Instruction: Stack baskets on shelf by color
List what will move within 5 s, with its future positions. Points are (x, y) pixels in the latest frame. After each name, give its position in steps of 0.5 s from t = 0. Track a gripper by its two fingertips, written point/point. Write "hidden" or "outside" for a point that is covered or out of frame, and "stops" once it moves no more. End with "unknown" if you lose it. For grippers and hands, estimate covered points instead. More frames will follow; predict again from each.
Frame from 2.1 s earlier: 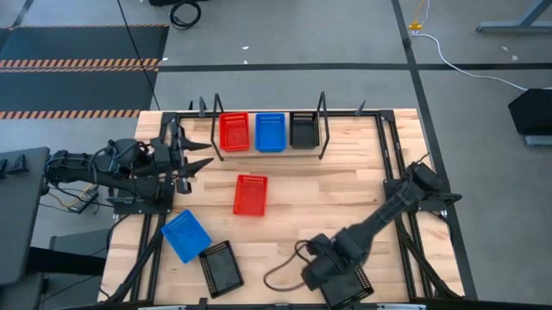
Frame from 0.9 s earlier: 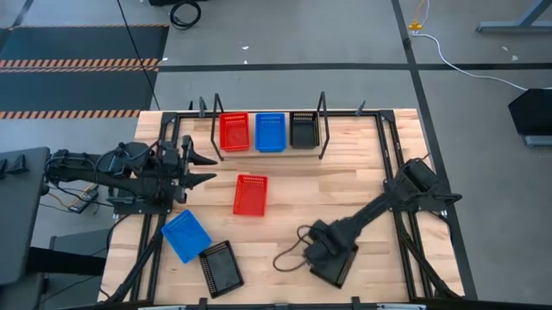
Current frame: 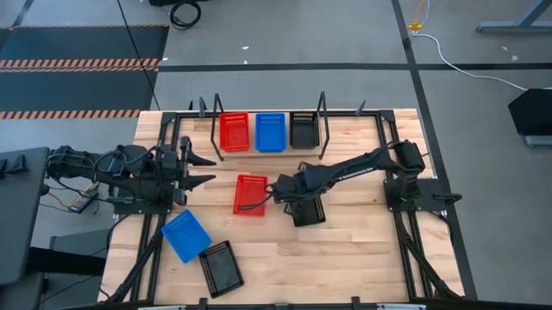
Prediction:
black plastic basket: (306, 205) (305, 203) (304, 201) (304, 201) (300, 189) (296, 163) (296, 143) (299, 129) (302, 123) (304, 126) (304, 128)
robot's right gripper: (293, 193)/(295, 187) (307, 224)/(309, 216) (310, 232)/(312, 218) (311, 228)/(311, 222) (302, 217)/(302, 217) (294, 188)/(294, 188) (300, 164)/(300, 164) (302, 149)/(302, 149) (303, 142)/(303, 142) (306, 146)/(306, 145) (306, 145)/(306, 141)

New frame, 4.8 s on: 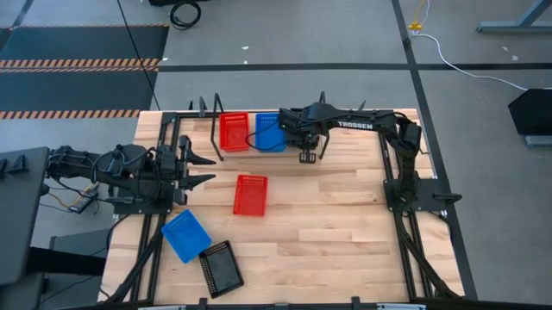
red plastic basket: (250, 195) (250, 195) (250, 195) (250, 195) (250, 195) (250, 195) (250, 194) (251, 188) (255, 172) (244, 142) (234, 124)
robot's left gripper: (216, 163)/(215, 175) (216, 159)/(217, 171) (223, 163)/(223, 175) (229, 177)/(230, 187) (243, 204)/(243, 214) (243, 217)/(242, 226) (245, 207)/(245, 218) (248, 208)/(248, 209) (254, 194)/(254, 195) (240, 157)/(241, 157) (236, 136)/(236, 137)
robot's right gripper: (304, 145)/(305, 143) (305, 144)/(305, 138) (291, 190)/(291, 184) (283, 204)/(283, 198) (287, 197)/(287, 190) (291, 182)/(292, 175) (291, 181)/(293, 174) (292, 176)/(293, 169) (292, 151)/(294, 144) stops

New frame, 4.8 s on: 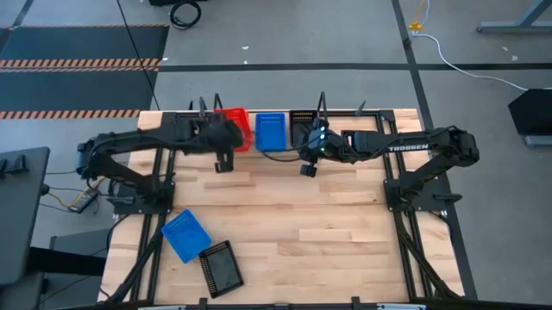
robot's left gripper: (234, 142)/(234, 143) (234, 134)/(234, 134) (232, 130)/(232, 130) (231, 137)/(232, 138) (231, 143)/(232, 149) (218, 166)/(222, 172) (201, 199)/(206, 205) (191, 222)/(197, 227) (187, 252)/(192, 259) (187, 256)/(192, 265) (187, 255)/(193, 264)
robot's right gripper: (296, 148)/(297, 142) (296, 152)/(298, 146) (296, 152)/(298, 146) (296, 152)/(298, 145) (296, 152)/(298, 145) (296, 152)/(298, 146) (293, 158)/(295, 152) (292, 163)/(293, 157) stops

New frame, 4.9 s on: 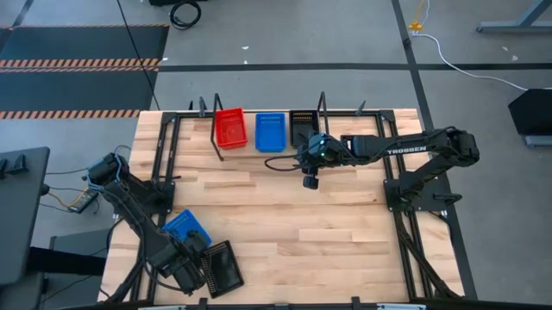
blue plastic basket: (186, 235) (188, 230) (189, 226) (191, 221) (213, 186) (243, 146) (256, 134) (265, 129) (270, 127) stops
robot's left gripper: (187, 257)/(193, 265) (188, 254)/(194, 263) (187, 257)/(192, 263) (193, 243)/(193, 244) (208, 211)/(208, 212) (234, 170)/(234, 171) (259, 139)/(259, 140) (262, 141)/(262, 142) (261, 141)/(262, 145) (254, 153)/(255, 158) (233, 210)/(234, 217)
robot's right gripper: (293, 166)/(294, 159) (293, 166)/(294, 159) (293, 166)/(294, 159) (293, 166)/(294, 159) (298, 159)/(299, 153) (311, 156)/(313, 151) (315, 167)/(318, 161) stops

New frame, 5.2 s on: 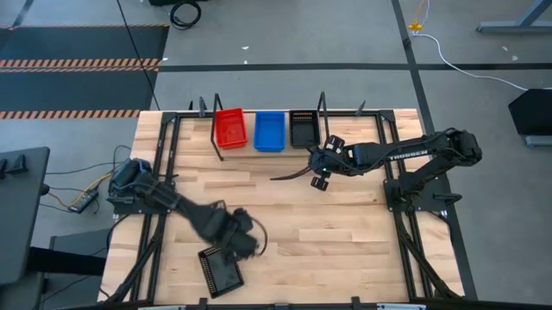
black plastic basket: (221, 269) (221, 269) (221, 269) (220, 266) (235, 232) (251, 199) (279, 160) (300, 126) (304, 115) (303, 119) (303, 126)
robot's left gripper: (227, 227)/(230, 236) (231, 267)/(236, 278) (230, 294)/(234, 305) (225, 281)/(229, 292) (223, 268)/(223, 272) (245, 226)/(245, 226) (280, 177)/(280, 177) (299, 151)/(299, 151) (300, 135)/(301, 135) (302, 139)/(302, 140) (303, 137)/(303, 141)
robot's right gripper: (313, 164)/(316, 158) (313, 164)/(315, 158) (312, 164)/(314, 158) (311, 165)/(313, 159) (310, 164)/(312, 159) (317, 160)/(319, 154) (332, 146)/(335, 140) (333, 136)/(337, 130) stops

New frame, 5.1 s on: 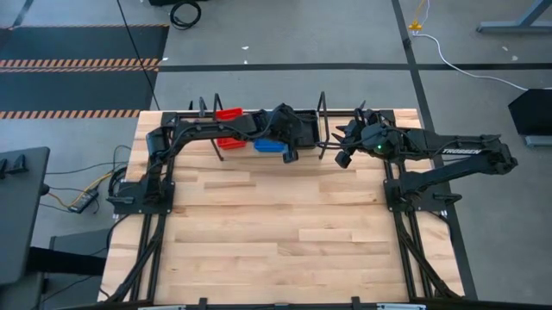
robot's left gripper: (303, 137)/(304, 142) (304, 133)/(304, 137) (265, 143)/(265, 143) (226, 162)/(226, 162) (218, 176)/(218, 176) (215, 179)/(215, 179) stops
robot's right gripper: (332, 134)/(336, 128) (329, 136)/(333, 130) (321, 146)/(323, 139) (342, 158)/(342, 151) (343, 169)/(344, 163) (343, 175)/(343, 169) stops

